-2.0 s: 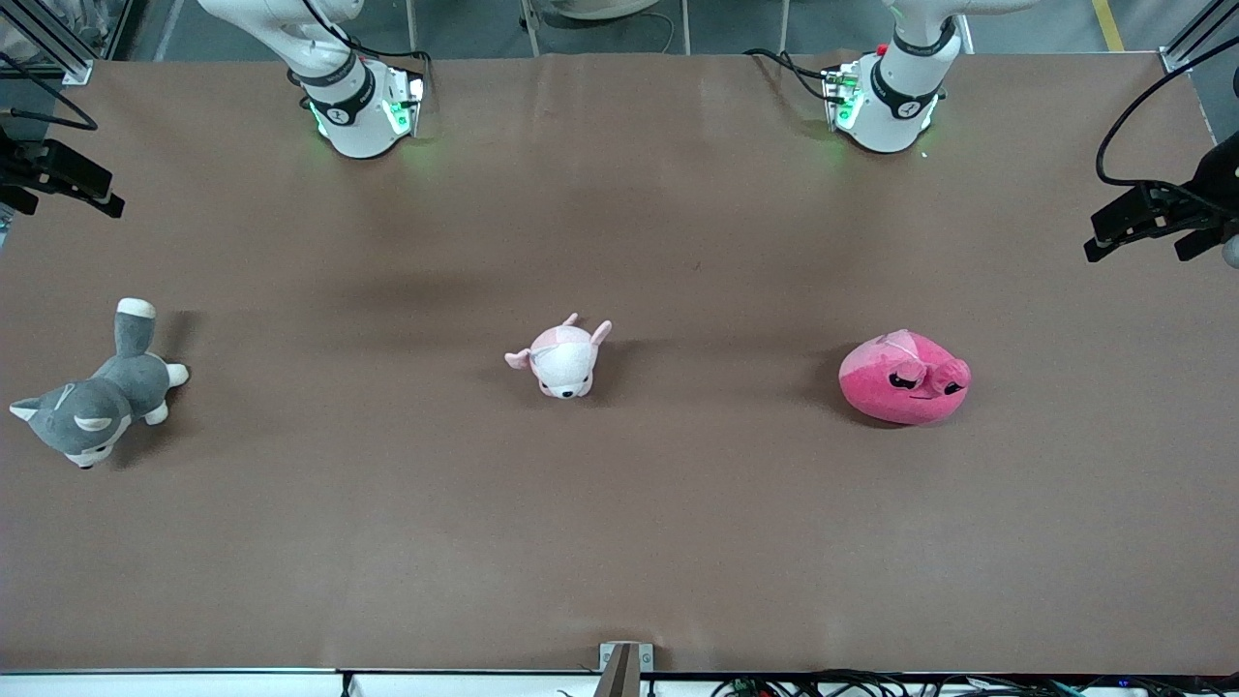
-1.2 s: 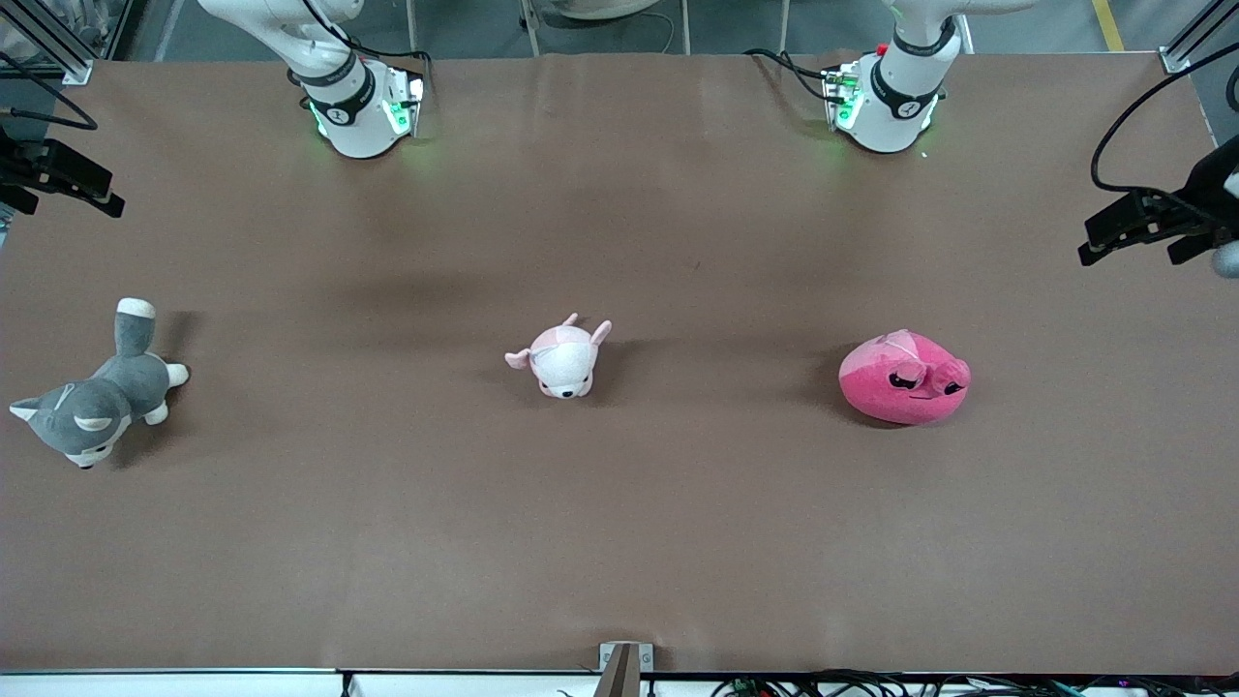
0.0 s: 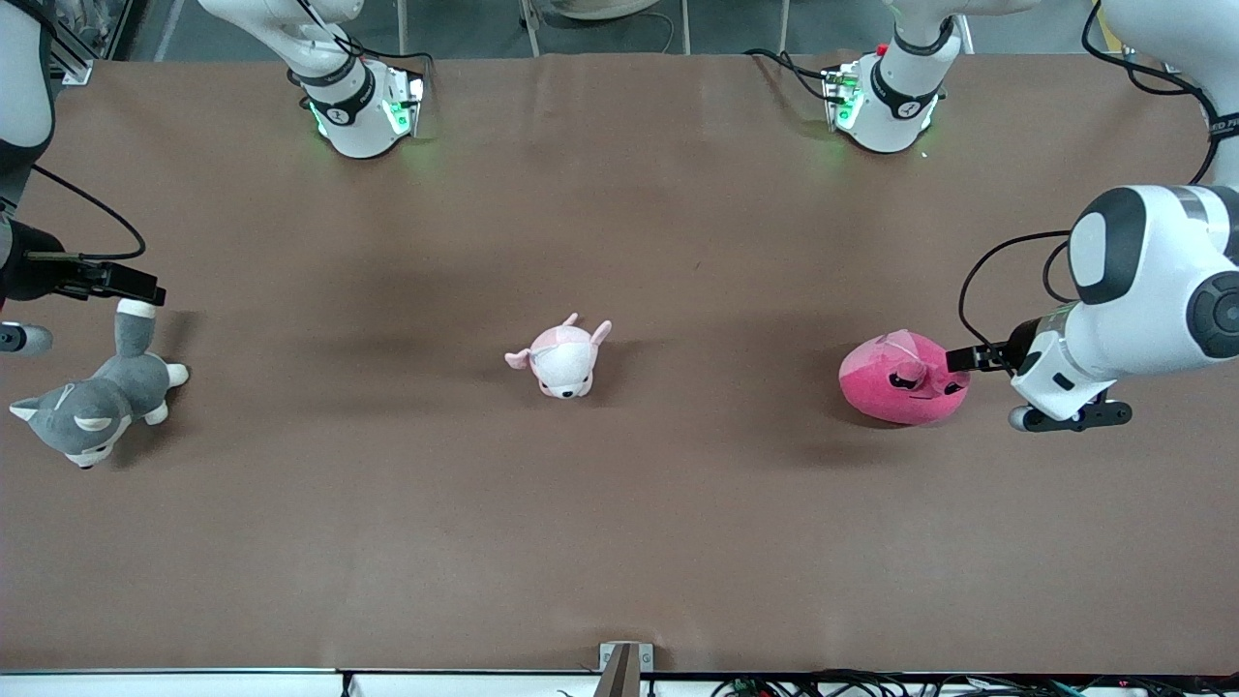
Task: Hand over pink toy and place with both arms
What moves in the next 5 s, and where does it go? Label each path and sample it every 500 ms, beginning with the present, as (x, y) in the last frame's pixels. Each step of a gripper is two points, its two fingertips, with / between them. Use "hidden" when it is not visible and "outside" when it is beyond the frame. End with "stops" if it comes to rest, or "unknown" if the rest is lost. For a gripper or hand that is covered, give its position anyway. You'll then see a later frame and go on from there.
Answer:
bright pink round plush toy: (904, 378) (904, 378) (904, 378) (907, 379) (846, 332) (706, 280) (580, 254) (547, 255) stops
robot's left gripper: (952, 366)/(1012, 360) (941, 374)/(993, 369) (938, 380)/(967, 376) (940, 374)/(948, 372) (899, 312)/(908, 310) (727, 247)/(736, 244) (575, 217)/(584, 214) (536, 224)/(544, 221) stops
robot's right gripper: (89, 293)/(159, 298) (95, 288)/(164, 296) (102, 286)/(170, 297) (110, 285)/(177, 297) (110, 285)/(178, 297) (144, 278)/(205, 305) (310, 234)/(346, 288) (385, 192)/(411, 251) (446, 193)/(466, 251) (481, 202)/(498, 249) (491, 223)/(496, 237)

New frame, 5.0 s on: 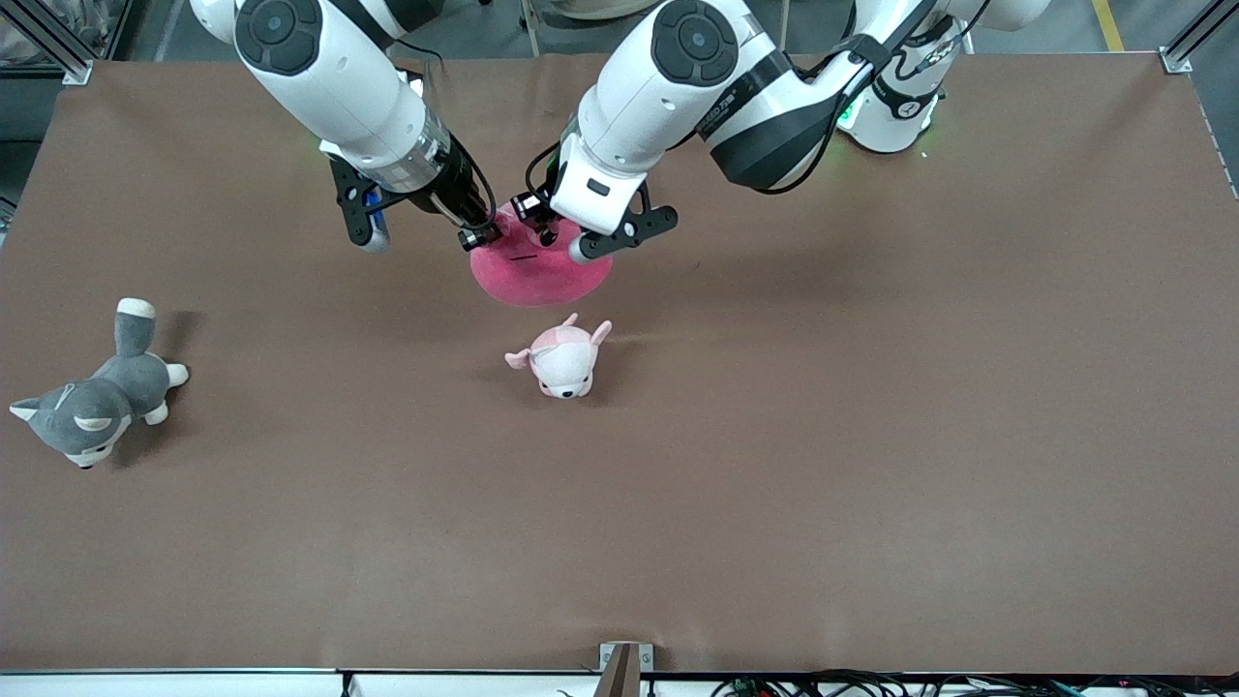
bright pink round plush toy: (540, 256) (503, 268) (405, 294) (347, 317) (343, 335) stops
robot's left gripper: (534, 225)/(543, 222) (528, 227)/(547, 220) (537, 235)/(600, 216) (758, 226)/(831, 211) (970, 239)/(1050, 236) (1028, 219)/(1109, 219) (1027, 225)/(1108, 225) (1049, 243)/(1131, 242) (1049, 244)/(1132, 243) (1047, 247)/(1130, 247) (1058, 251)/(1140, 249)
robot's right gripper: (492, 225)/(496, 236) (476, 232)/(479, 240) (349, 264)/(353, 272) (298, 296)/(301, 302) (306, 315)/(314, 329) (206, 328)/(241, 359) (91, 335)/(154, 347) (48, 313)/(120, 324) (71, 291)/(143, 298) (71, 242)/(146, 247) (66, 208)/(142, 214)

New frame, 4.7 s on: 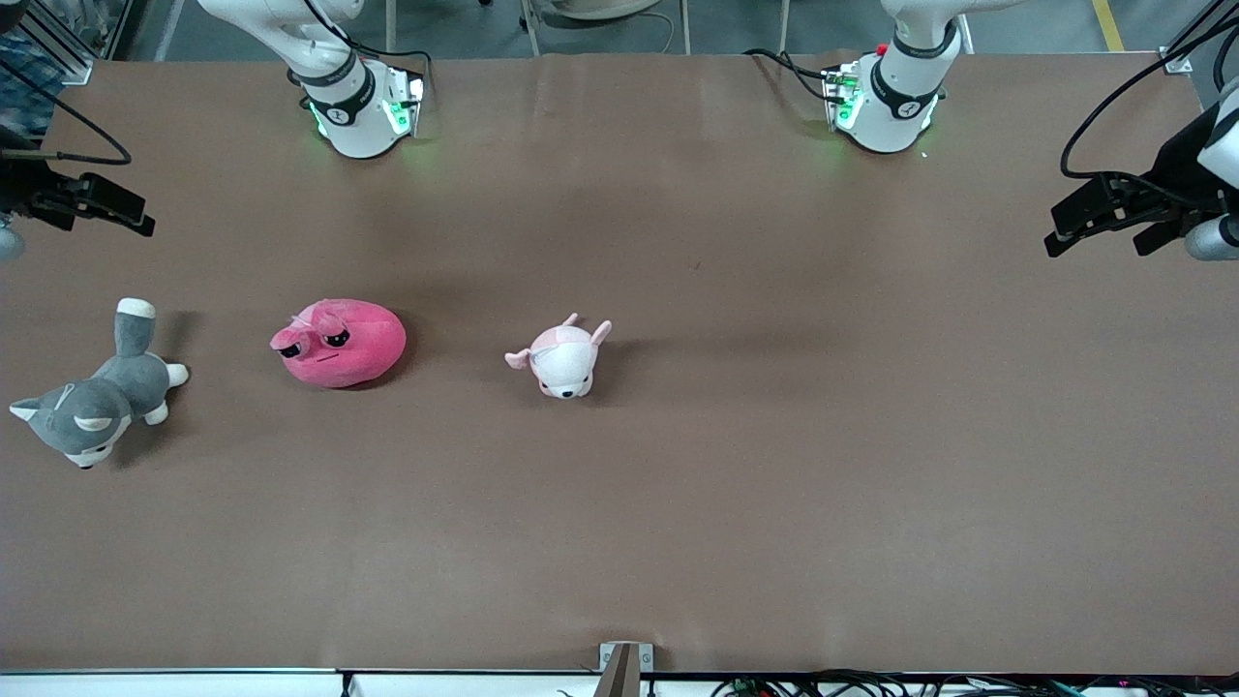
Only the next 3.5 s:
robot's right gripper: (74, 224)/(149, 230) (57, 200)/(133, 206) (10, 186)/(92, 193) (2, 201)/(87, 208) (25, 207)/(106, 213) (27, 200)/(108, 206) stops

